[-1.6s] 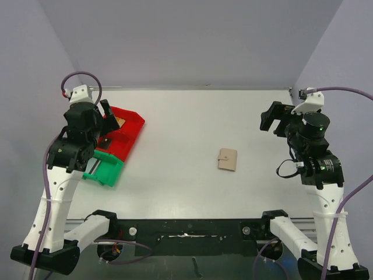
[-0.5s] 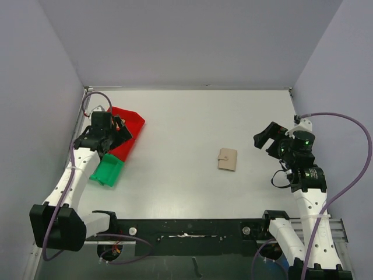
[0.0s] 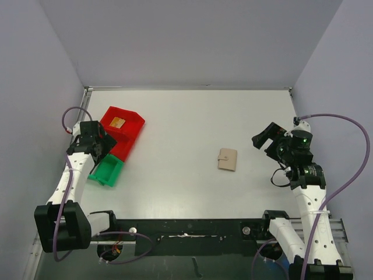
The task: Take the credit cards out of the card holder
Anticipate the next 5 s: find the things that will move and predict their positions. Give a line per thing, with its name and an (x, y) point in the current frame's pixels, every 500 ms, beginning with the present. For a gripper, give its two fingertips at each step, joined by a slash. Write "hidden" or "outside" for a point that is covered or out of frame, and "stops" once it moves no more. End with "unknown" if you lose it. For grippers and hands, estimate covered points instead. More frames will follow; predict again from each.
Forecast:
green and red three-compartment bin: (113, 146) (117, 146) (120, 145) (123, 145) (144, 142) (166, 140) (180, 139) stops
beige card holder: (227, 159) (227, 159) (227, 159) (227, 159) (227, 159) (227, 159) (227, 159) (227, 161) (220, 176) (221, 182) (220, 182)
robot's left gripper: (103, 156)/(113, 144) (103, 155)/(110, 147) (107, 157)/(111, 151) (112, 154)/(114, 151) (134, 150)/(137, 148) (154, 147)/(157, 145) (168, 145)/(172, 143) (163, 146)/(172, 142) (162, 149)/(170, 145) (179, 161)/(188, 159) (190, 168)/(200, 168)
robot's right gripper: (253, 138)/(269, 149) (252, 139)/(267, 151) (252, 141)/(267, 153) (251, 142)/(266, 155) (250, 145)/(265, 157) (245, 154)/(260, 165) (238, 159)/(252, 169) (230, 163)/(236, 166) (224, 179)/(226, 180) (226, 170)/(238, 176) (224, 176)/(232, 182)

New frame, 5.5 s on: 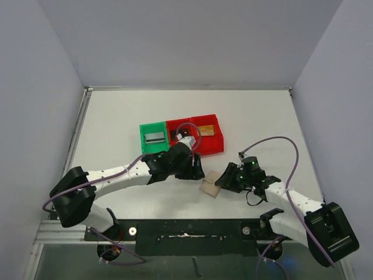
robot's left gripper: (194, 175)/(204, 176) (191, 175)/(201, 175) (201, 176)/(212, 175) (200, 176)/(210, 175) (201, 175)/(212, 176) (204, 180)/(213, 183) (206, 177)/(211, 180) (201, 174)/(207, 177) (201, 174)/(210, 179) (203, 174)/(210, 178) (195, 169)/(201, 171)
robot's right gripper: (216, 184)/(221, 187) (215, 183)/(221, 187) (214, 180)/(222, 185) (219, 181)/(225, 184) (221, 179)/(226, 183) (220, 177)/(224, 182) (221, 178)/(221, 178) (219, 179)/(219, 179) stops

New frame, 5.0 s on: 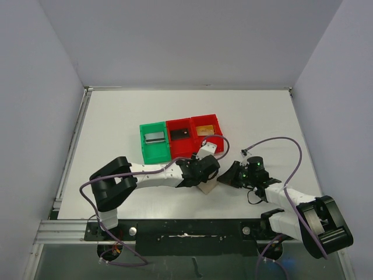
beige card holder: (207, 181) (207, 181) (207, 181) (207, 181) (207, 181) (207, 183) (208, 187) (209, 189) (209, 188) (208, 185) (202, 182)
robot's left gripper: (197, 170)/(203, 172) (192, 169)/(202, 174) (202, 173)/(211, 179) (201, 172)/(206, 175) (186, 169)/(188, 170) (190, 168)/(201, 172) (198, 175)/(209, 181) (196, 174)/(204, 179) (197, 179)/(199, 180) (197, 176)/(197, 176) (195, 171)/(195, 171)
robot's right gripper: (218, 180)/(218, 180) (218, 181)/(219, 181) (218, 181)/(219, 181) (218, 180)/(218, 180) (218, 181)/(218, 181) (218, 181)/(218, 181) (218, 184)/(218, 184) (219, 187)/(220, 187) (220, 185)/(220, 185) (219, 181)/(220, 181) (214, 170)/(224, 175)

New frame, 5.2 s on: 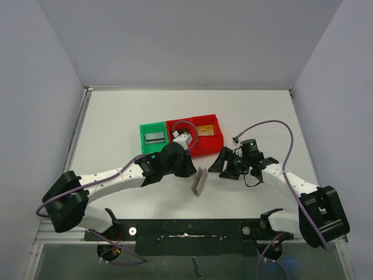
beige card holder: (200, 181) (204, 189) (200, 188) (193, 190) (192, 191) (192, 192) (191, 192) (191, 192) (191, 192) (192, 192) (195, 194)
robot's left gripper: (196, 171)/(196, 171) (201, 178)/(201, 178) (184, 182)/(184, 182) (170, 194)/(170, 194) (170, 195)/(170, 195) (170, 195)/(170, 195) (171, 196)/(171, 196) (171, 195)/(171, 195) stops
robot's right gripper: (209, 170)/(218, 176) (212, 171)/(222, 177) (211, 168)/(222, 175) (203, 179)/(211, 183) (200, 183)/(207, 186) (200, 186)/(204, 187) (199, 186)/(200, 186) (197, 186)/(198, 187) (192, 185)/(192, 185) (189, 187)/(189, 187) (186, 190)/(186, 190)

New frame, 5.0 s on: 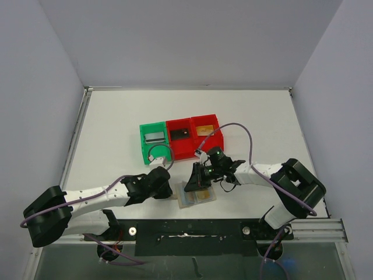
robot's left gripper: (172, 192)/(172, 192) (170, 191)/(172, 191) (164, 183)/(176, 181) (181, 188)/(188, 186) (180, 193)/(184, 192) (180, 194)/(182, 194) (181, 194)/(181, 194) (180, 194)/(181, 194) (180, 194)/(180, 194) (180, 194)/(180, 194) (179, 193)/(183, 193)
robot's right gripper: (186, 190)/(186, 190) (189, 190)/(190, 190) (191, 179)/(198, 181) (198, 179)/(204, 182) (191, 184)/(196, 185) (190, 190)/(194, 191) (190, 191)/(194, 191) (192, 191)/(192, 191) (194, 190)/(194, 190) (197, 188)/(197, 188) (198, 189)/(198, 189)

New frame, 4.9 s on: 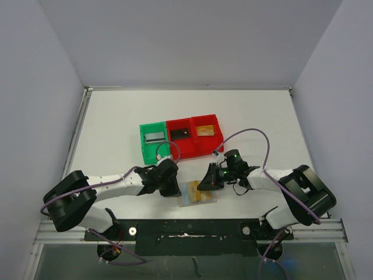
gold credit card: (194, 191) (194, 191) (194, 191) (194, 191) (194, 191) (198, 187) (207, 175) (213, 166) hidden hidden hidden
robot's left gripper: (180, 194)/(180, 194) (189, 185)/(192, 185) (188, 195)/(188, 195) (187, 195)/(187, 195) (187, 195)/(187, 195) (186, 194)/(186, 194) (179, 185)/(185, 185) (151, 166)/(165, 163) (121, 155)/(135, 149) stops
robot's right gripper: (198, 189)/(198, 189) (199, 189)/(199, 189) (199, 190)/(199, 190) (197, 189)/(198, 190) (194, 192)/(194, 192) (199, 188)/(199, 188) (205, 173)/(205, 173) (217, 165)/(217, 165) (228, 146)/(228, 146) (213, 128)/(213, 128) (209, 124)/(209, 124)

